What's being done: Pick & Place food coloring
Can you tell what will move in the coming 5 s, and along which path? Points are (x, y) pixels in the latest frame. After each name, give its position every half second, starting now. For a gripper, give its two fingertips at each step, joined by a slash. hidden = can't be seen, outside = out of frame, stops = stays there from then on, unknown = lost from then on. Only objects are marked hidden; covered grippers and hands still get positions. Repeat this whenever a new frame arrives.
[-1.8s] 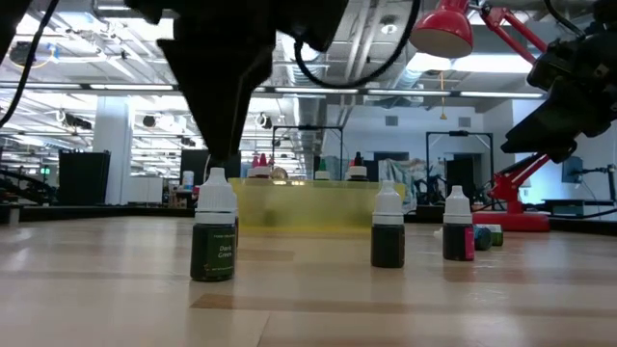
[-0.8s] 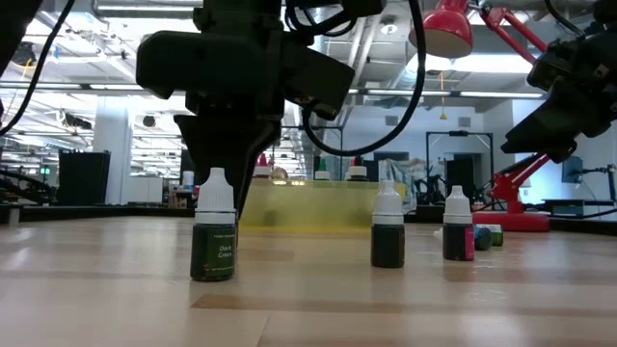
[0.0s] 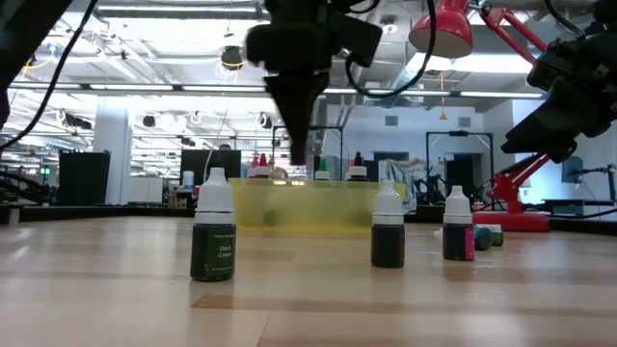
small dark dropper bottle with reddish label: (298, 147) (309, 152) (304, 189) (300, 197) (296, 204) (293, 210) stops
robot's left gripper: (298, 147)/(297, 147) (309, 153)/(309, 155) (302, 188)/(302, 189) (296, 197)/(296, 197) (293, 208)/(293, 209) (294, 209)/(294, 210) (294, 209)/(295, 210) (293, 207)/(294, 211) (309, 163)/(313, 164) (323, 107)/(327, 92) (271, 107)/(256, 84)

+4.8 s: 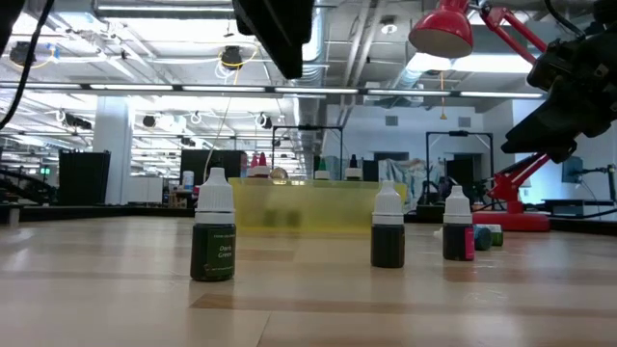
dark green food coloring bottle: (214, 227) (214, 227) (214, 227) (232, 214) (251, 201) (295, 156) (313, 156) (305, 188) (297, 212) stops
robot's left gripper: (297, 81)/(302, 50) (232, 183)/(197, 184) (223, 235)/(179, 253) (232, 238)/(190, 255) (236, 235)/(226, 239) (306, 125)/(303, 127) (311, 155)/(310, 156) (302, 191)/(302, 192) (292, 212)/(292, 213) (297, 212)/(297, 214) (304, 190)/(304, 192)

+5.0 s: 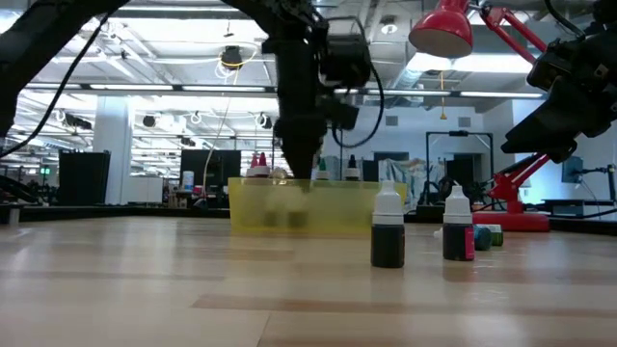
black food coloring bottle with white cap: (388, 227) (388, 227) (388, 227) (388, 227) (388, 227) (388, 227) (394, 191) (362, 148) (319, 135) (312, 164) hidden
robot's left gripper: (304, 190)/(304, 192) (349, 133)/(352, 131) (402, 80)/(408, 67) (414, 121)/(424, 109) (410, 214)/(424, 220) (395, 225)/(404, 231) (412, 211)/(416, 213) (351, 156)/(350, 158) (320, 133)/(319, 134) (313, 171)/(313, 171) (314, 200)/(314, 201)

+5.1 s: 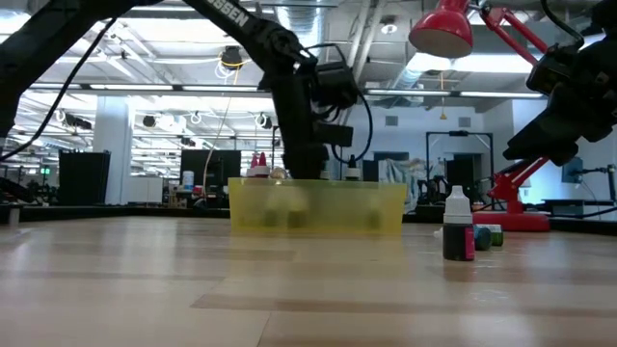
pink-label food coloring bottle: (458, 225) (458, 225) (458, 225) (458, 225) (458, 225) (458, 225) (458, 225) (458, 225) (455, 225) (450, 225) (413, 130)
robot's left gripper: (316, 206)/(317, 208) (325, 209)/(326, 210) (330, 207)/(332, 209) (330, 207)/(333, 209) (341, 152)/(345, 152) (395, 82)/(397, 74) (449, 57)/(461, 42) (465, 165)/(479, 164) (465, 210)/(481, 214) (459, 217)/(469, 220) (462, 120)/(470, 119)

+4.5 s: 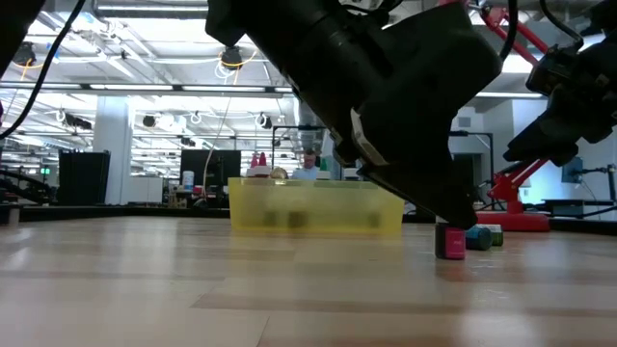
pink-label food coloring bottle: (450, 225) (413, 130) (348, 91) (317, 146) (305, 168) hidden (302, 168) hidden hidden hidden hidden
robot's left gripper: (459, 217)/(469, 220) (462, 120)/(470, 119) (353, 92)/(357, 92) (323, 147)/(326, 147) (307, 174)/(308, 174) (303, 185)/(302, 186) (310, 170)/(308, 171) (309, 188)/(308, 188) (309, 189)/(309, 189) (306, 187)/(309, 187) (306, 178)/(311, 179)

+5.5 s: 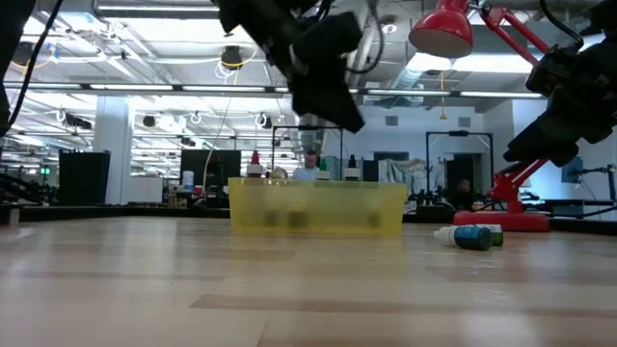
blue-label food coloring bottle: (465, 237) (465, 237) (465, 237) (465, 237) (464, 237) (464, 237) (463, 237) (462, 239) (442, 239) stops
light green-label food coloring bottle: (478, 235) (478, 235) (478, 235) (478, 235) (477, 235) (476, 235) (470, 235) (453, 234) stops
robot's left gripper: (360, 129)/(363, 126) (392, 88)/(398, 78) (393, 84)/(401, 71) (392, 85)/(400, 73) (376, 101)/(384, 89) (371, 104)/(377, 91) (361, 112)/(368, 100) (356, 117)/(363, 104) (356, 116)/(363, 104) (354, 118)/(361, 106) (351, 120)/(358, 108)
robot's right gripper: (508, 151)/(504, 159) (508, 150)/(504, 158) (504, 143)/(499, 151) (484, 90)/(482, 106) (501, 165)/(497, 182) (502, 198)/(484, 209) (478, 248)/(464, 245) (481, 249)/(473, 250) (484, 250)/(473, 250) (472, 243)/(464, 245) (467, 234)/(464, 238)

